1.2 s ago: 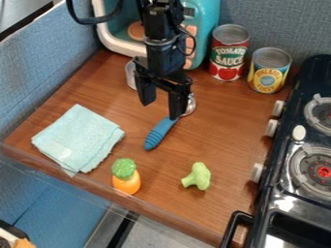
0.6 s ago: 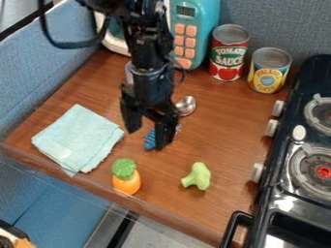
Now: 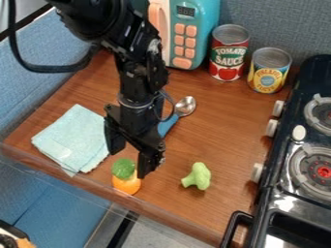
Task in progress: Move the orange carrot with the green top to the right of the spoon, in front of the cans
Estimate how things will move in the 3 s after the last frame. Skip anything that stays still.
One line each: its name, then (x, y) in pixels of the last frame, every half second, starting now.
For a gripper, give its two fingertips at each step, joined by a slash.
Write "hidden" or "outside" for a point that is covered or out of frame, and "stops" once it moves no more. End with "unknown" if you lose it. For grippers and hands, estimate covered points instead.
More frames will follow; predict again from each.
orange toy carrot with green top: (126, 177) (126, 177) (126, 177) (182, 131) (220, 105) (229, 109) (229, 109)
black robot gripper: (114, 152)/(142, 176) (108, 165)/(134, 188) (112, 171)/(131, 188) (168, 126)/(189, 140) (207, 101)/(228, 113) (216, 104)/(238, 117) (214, 104)/(241, 120)

